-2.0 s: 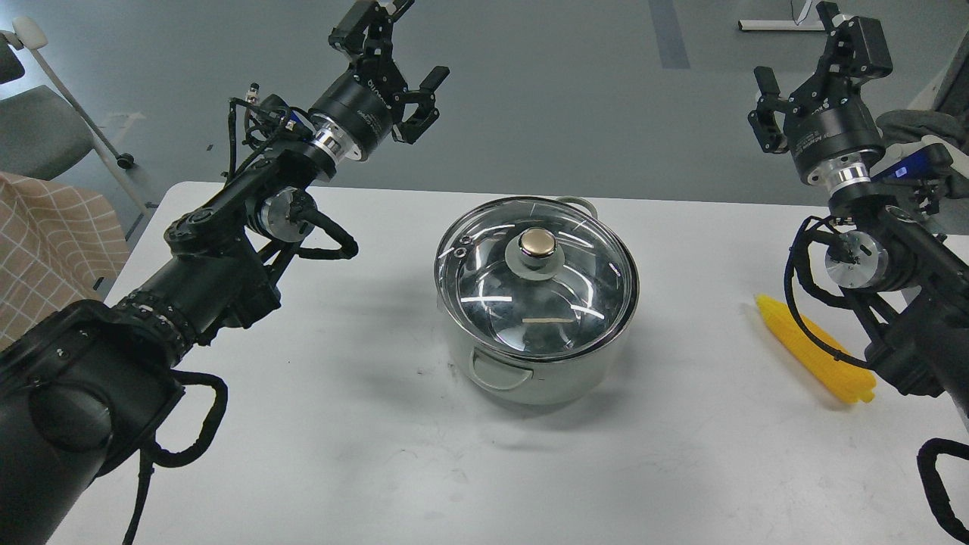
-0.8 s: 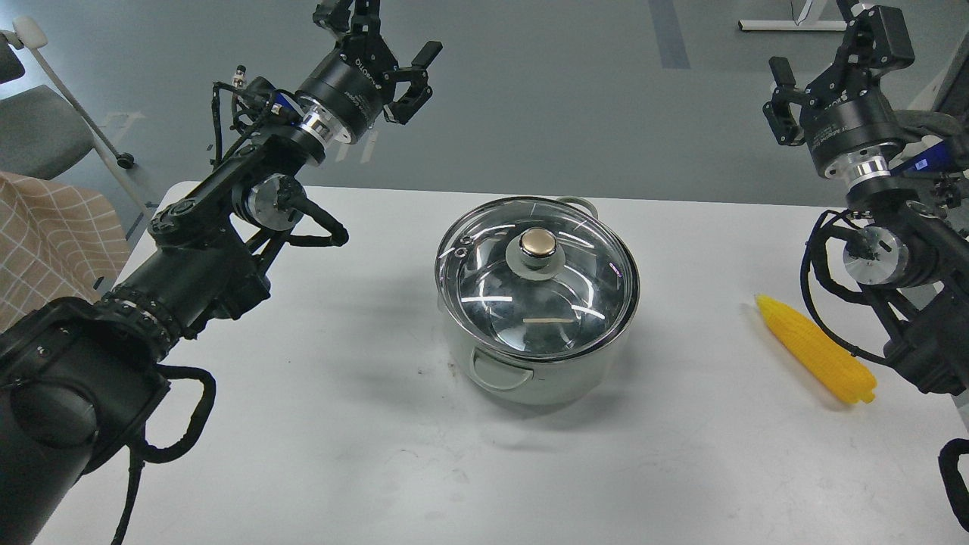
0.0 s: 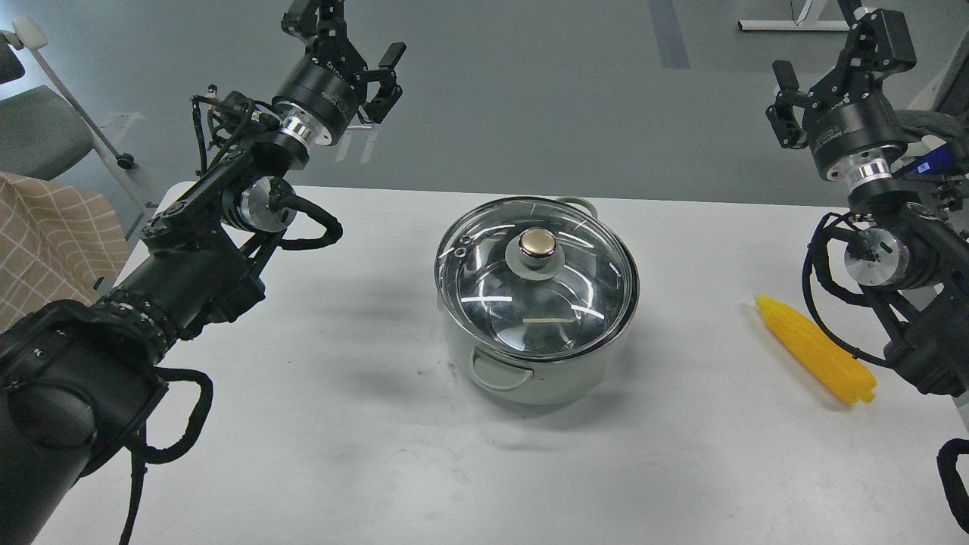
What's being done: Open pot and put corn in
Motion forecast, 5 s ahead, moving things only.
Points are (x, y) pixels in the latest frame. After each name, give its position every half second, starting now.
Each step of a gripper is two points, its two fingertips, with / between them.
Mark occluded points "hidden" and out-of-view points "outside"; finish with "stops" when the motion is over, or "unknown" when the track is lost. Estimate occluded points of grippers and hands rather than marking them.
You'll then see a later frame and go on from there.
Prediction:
glass pot lid with brass knob: (538, 277) (538, 277) (538, 277) (538, 277) (538, 277) (538, 277) (538, 277) (539, 279) (540, 253) (392, 179) (293, 264)
robot's left gripper: outside/(397, 41) outside/(405, 40) outside outside (572, 209)/(539, 145) (592, 255)/(559, 199) (574, 265)/(543, 217) (563, 248)/(554, 235) (563, 210)/(554, 196) (421, 151)/(412, 136) (313, 233)/(302, 220)
robot's right gripper: (844, 3)/(782, 63) (845, 3)/(783, 63) outside/(796, 61) outside/(802, 60) (858, 11)/(795, 71) (855, 25)/(793, 83) stops

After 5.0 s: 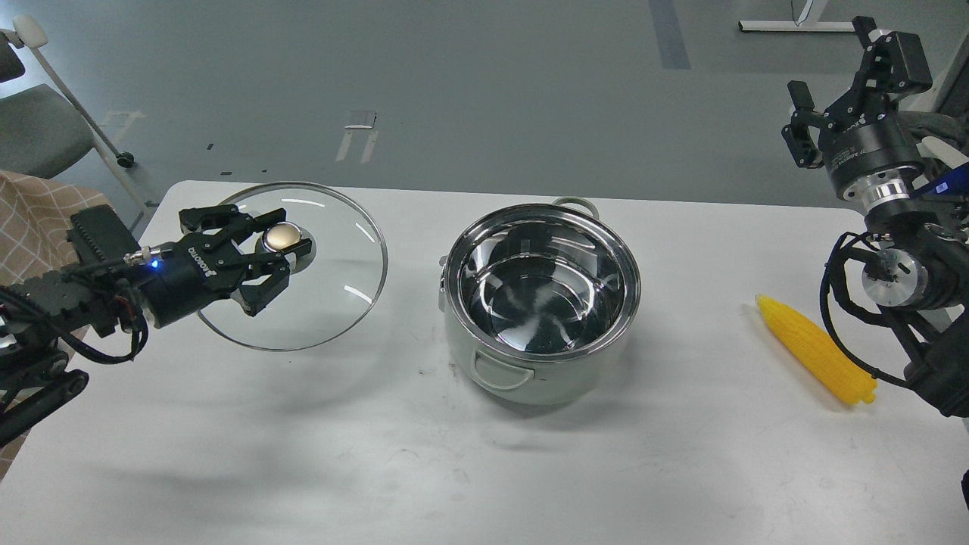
glass pot lid with brass knob: (291, 266) (268, 303) (275, 332) (282, 333) stops
yellow corn cob: (818, 350) (818, 350) (818, 350) (818, 350) (818, 350) (818, 350) (818, 350) (818, 350) (809, 340) (799, 276) (713, 201)
robot's left gripper: (311, 233)/(301, 221) (275, 271)/(263, 262) (284, 298)/(270, 289) (297, 310)/(263, 290) (299, 286)/(253, 263) (272, 31)/(263, 71) outside/(336, 37) outside/(349, 28) outside/(350, 28) outside/(354, 24) outside/(357, 24)
robot's right gripper: (859, 26)/(796, 84) (857, 27)/(795, 85) (855, 34)/(794, 91) (855, 36)/(794, 93) (859, 35)/(798, 92) (900, 18)/(870, 81) (874, 260)/(932, 248) (833, 349)/(883, 334) (833, 363)/(834, 363) (823, 296)/(823, 296) (739, 216)/(739, 215)

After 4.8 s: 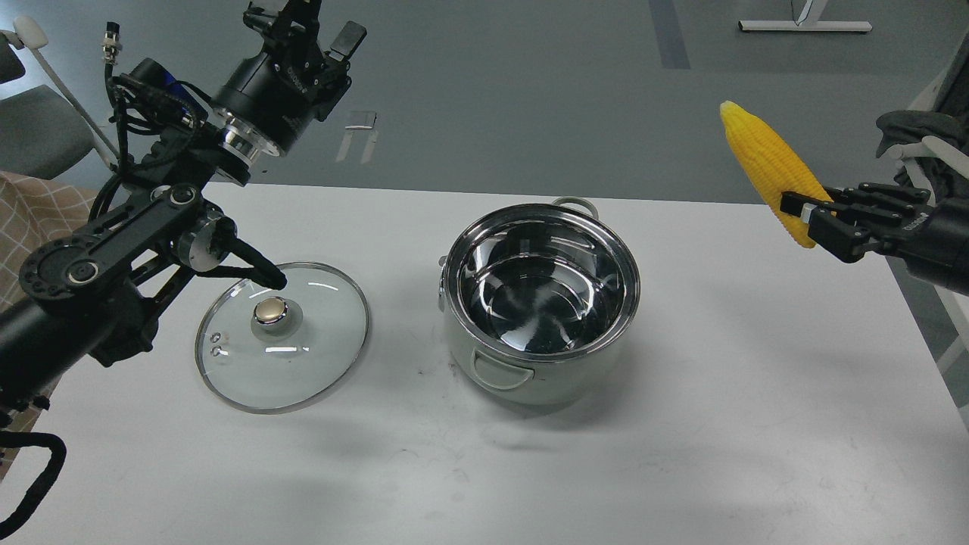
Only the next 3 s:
yellow corn cob: (775, 174) (611, 245) (565, 281) (556, 273) (546, 281) (539, 290) (543, 299)
robot's right gripper: (791, 206)/(791, 206) (646, 264)/(647, 263) (594, 302)/(595, 301) (581, 292)/(583, 289) (566, 304)/(572, 297) (554, 322)/(574, 294) (559, 301)/(590, 262)

